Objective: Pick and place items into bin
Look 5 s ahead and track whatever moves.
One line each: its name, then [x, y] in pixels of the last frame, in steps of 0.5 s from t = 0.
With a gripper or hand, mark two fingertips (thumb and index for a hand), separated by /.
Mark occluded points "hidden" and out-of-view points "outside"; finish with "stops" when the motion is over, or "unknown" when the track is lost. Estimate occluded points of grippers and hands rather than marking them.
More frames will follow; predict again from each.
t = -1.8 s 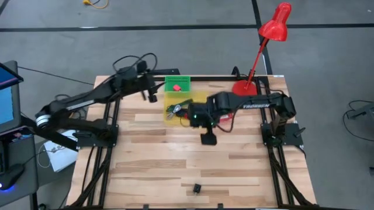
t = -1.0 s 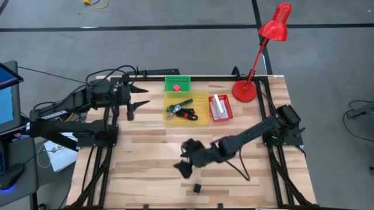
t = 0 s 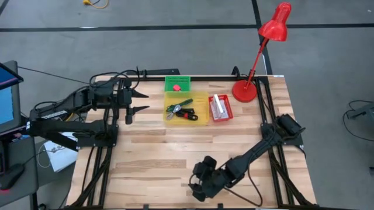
small black plug adapter: hidden [197, 188] [197, 188] [197, 188] [197, 188] [197, 188] [197, 188] [196, 182] [191, 168] [189, 151] [191, 137]
robot's left gripper: [149, 97]/[149, 106] [149, 100]/[149, 109] [149, 100]/[149, 109] [149, 101]/[149, 109] [149, 101]/[149, 109] [149, 101]/[149, 109] [149, 101]/[149, 109] [149, 100]/[149, 109] [150, 100]/[150, 108] [158, 103]/[158, 111] [173, 113]/[172, 120]
robot's right gripper: [188, 185]/[193, 171] [198, 189]/[200, 174] [193, 193]/[196, 179] [195, 194]/[197, 180] [197, 194]/[198, 180] [197, 191]/[198, 182] [197, 190]/[198, 184] [196, 186]/[197, 180] [191, 171]/[191, 165] [188, 154]/[188, 147] [193, 140]/[192, 133]

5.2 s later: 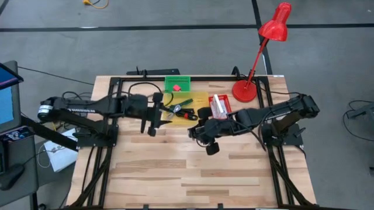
small black plug adapter: [192, 133] [191, 130] [190, 128] [190, 128] [189, 128] [188, 129] [186, 128] [186, 128] hidden hidden hidden
robot's left gripper: [174, 113]/[172, 121] [176, 115]/[173, 120] [185, 120]/[182, 123] [186, 123]/[183, 124] [187, 129]/[184, 128] [188, 131]/[185, 130] [189, 129]/[185, 128] [189, 126]/[186, 125] [187, 123]/[185, 123] [184, 111]/[181, 111] [175, 77]/[174, 81]
robot's right gripper: [194, 136]/[193, 129] [193, 133]/[191, 126] [192, 131]/[191, 124] [192, 131]/[191, 124] [191, 131]/[190, 124] [189, 132]/[187, 125] [188, 133]/[186, 125] [188, 133]/[186, 126] [187, 134]/[185, 123] [195, 124]/[195, 112] [211, 118]/[213, 106]

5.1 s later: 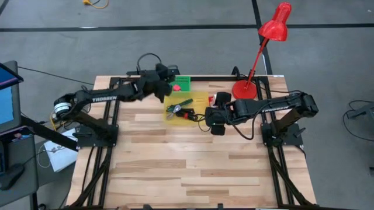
human hand: outside [141, 205]/[132, 204] [149, 203]/[140, 204] [153, 197]/[143, 201] outside outside outside outside outside outside outside
robot's left gripper: [172, 75]/[172, 79] [170, 75]/[170, 80] [175, 80]/[176, 85] [176, 76]/[177, 83] [176, 76]/[177, 83] [161, 75]/[163, 82] [124, 87]/[127, 95] [127, 96]/[129, 102] [134, 99]/[135, 105] [141, 102]/[143, 108] [143, 103]/[144, 109]
robot's right gripper: [212, 117]/[214, 106] [210, 113]/[213, 102] [210, 112]/[213, 101] [210, 112]/[213, 101] [210, 112]/[213, 101] [202, 116]/[207, 106] [193, 132]/[190, 120] [221, 122]/[216, 109] [240, 123]/[235, 111] [239, 129]/[234, 118] [236, 132]/[232, 122]

